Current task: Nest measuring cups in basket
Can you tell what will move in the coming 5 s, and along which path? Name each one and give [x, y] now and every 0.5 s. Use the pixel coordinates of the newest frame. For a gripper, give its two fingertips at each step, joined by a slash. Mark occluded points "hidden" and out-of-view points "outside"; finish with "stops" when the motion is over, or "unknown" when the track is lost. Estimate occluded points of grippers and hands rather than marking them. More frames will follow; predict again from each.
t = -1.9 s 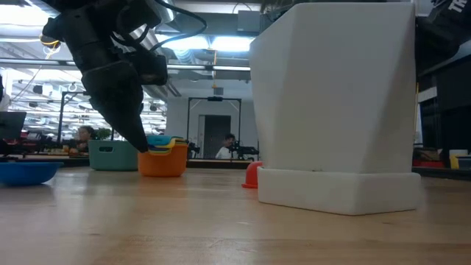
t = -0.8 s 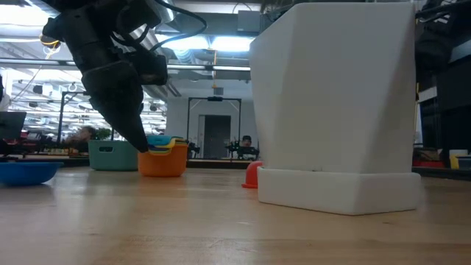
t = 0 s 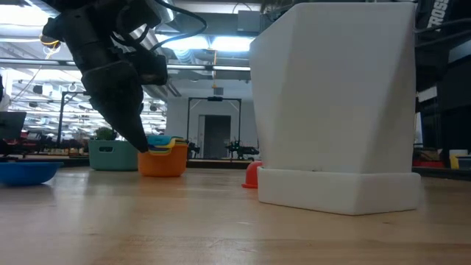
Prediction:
red measuring cup: [268, 176] [268, 176] [257, 171] [250, 149] [238, 83] [232, 55] [230, 34] [234, 26] stops
robot's left gripper: [145, 151]/[145, 150] [145, 151]/[145, 150] [145, 151]/[145, 150] [145, 151]/[145, 150] [146, 150]/[146, 149] [140, 152]/[139, 151] [125, 105]/[121, 95] [227, 25]/[227, 21] [218, 7]/[221, 7] outside outside
robot's right gripper: [313, 194]/[290, 182] [314, 197]/[299, 192] [313, 196]/[303, 194] [294, 171]/[288, 170] [268, 111]/[267, 113] [256, 80]/[256, 86] [251, 49]/[249, 59] [257, 24]/[252, 39] [258, 32]/[254, 46] stops

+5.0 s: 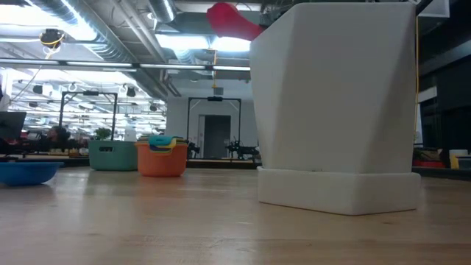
red measuring cup: [235, 24] [235, 21] [235, 20] [237, 19] [239, 19] [241, 20] [242, 18] [243, 16] [242, 20] [226, 42] [195, 78]
robot's left gripper: outside outside outside outside [219, 4]/[222, 7] [222, 7]/[222, 8] [223, 6]/[223, 7] [226, 5]/[226, 5] [225, 9]/[225, 9] [219, 33]/[219, 33] [187, 76]/[187, 76]
robot's right gripper: [260, 33]/[255, 48] [262, 31]/[257, 46] [262, 30]/[258, 45] [265, 26]/[261, 42] [266, 24]/[262, 40] [267, 23]/[263, 40] [267, 21]/[262, 40] [270, 17]/[262, 39] [272, 34]/[265, 53] [277, 40]/[270, 58] [277, 45]/[270, 64]

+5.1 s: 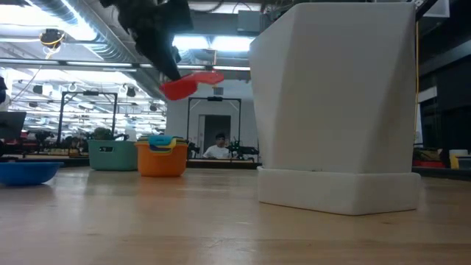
red measuring cup: [189, 85] [168, 102] [164, 113] [164, 126] [165, 138] stops
robot's left gripper: [180, 81]/[180, 81] [164, 96]/[164, 95] [164, 105]/[164, 105] [164, 113]/[162, 113] [164, 113]/[162, 111] [109, 107]/[107, 102] [79, 104]/[73, 100] [61, 122]/[55, 119] [62, 151]/[55, 150] [55, 165]/[48, 165] [55, 172]/[52, 171]
robot's right gripper: [277, 47]/[270, 66] [278, 46]/[270, 66] [280, 40]/[270, 60] [282, 33]/[271, 55] [281, 33]/[269, 54] [281, 34]/[269, 54] [282, 34]/[270, 55] stops

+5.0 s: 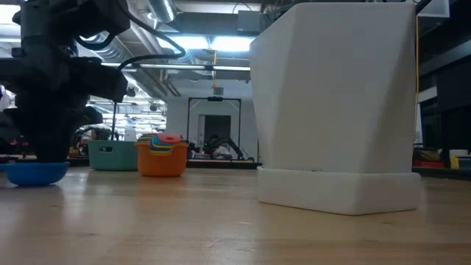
blue measuring cup: [32, 173] [91, 145] [156, 112] [170, 112] [157, 128] [150, 137] [148, 137] [147, 137] [151, 137] [157, 137] [161, 137]
robot's left gripper: [55, 172]/[53, 171] [148, 117]/[148, 116] [180, 103]/[180, 102] [151, 121]/[152, 120] [149, 130]/[151, 129] [145, 132]/[154, 127] [136, 133]/[144, 130] [106, 142]/[115, 140] [113, 149]/[121, 147] [137, 142]/[145, 138] [131, 140]/[139, 136]
robot's right gripper: [282, 37]/[271, 58] [274, 49]/[263, 65] [257, 80]/[252, 87] [257, 82]/[253, 88] [257, 82]/[253, 88] [257, 82]/[253, 88] [252, 96]/[247, 101] [236, 118]/[232, 120] [206, 136]/[204, 140] [183, 138]/[180, 142] [181, 137]/[179, 142]

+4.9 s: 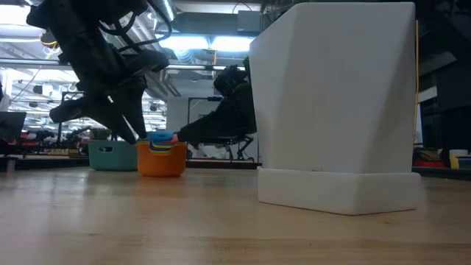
robot's left gripper: [136, 142]/[144, 138] [119, 143]/[127, 139] [117, 144]/[134, 136] [107, 145]/[133, 131] [99, 103]/[115, 82] [114, 131]/[127, 95] [121, 142]/[135, 108] [140, 156]/[158, 123] [160, 160]/[177, 128] stops
robot's right gripper: [181, 137]/[178, 141] [182, 137]/[180, 142] [182, 137]/[180, 142] [182, 137]/[180, 142] [182, 137]/[180, 142] [182, 137]/[180, 142] [184, 141]/[182, 146] [189, 153]/[186, 157] stops

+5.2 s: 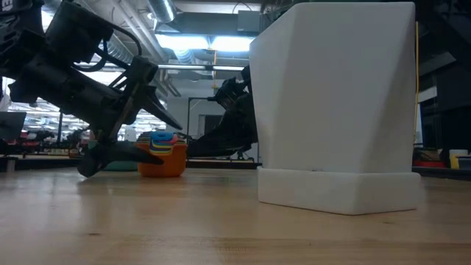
red measuring cup: [163, 141] [163, 141] [159, 141] [157, 112] [143, 95] [132, 92] [125, 103] [121, 113] [120, 117] [123, 117] [121, 121]
blue measuring cup: [162, 137] [161, 137] [158, 135] [156, 106] [143, 89] [133, 86] [127, 98] [123, 109] [121, 113] [124, 112] [123, 117]
orange measuring cup with nested cups: [162, 156] [161, 156] [156, 155] [155, 126] [140, 109] [129, 105] [122, 115] [118, 125] [116, 129] [119, 128] [118, 133]
robot's left gripper: [163, 161]/[180, 129] [165, 157]/[178, 134] [169, 150]/[175, 138] [178, 121]/[181, 111] [150, 104]/[152, 95] [150, 88]/[151, 80] [146, 106]/[149, 98] [142, 121]/[145, 114] [140, 121]/[143, 114] [147, 119]/[150, 112] [145, 127]/[149, 119]

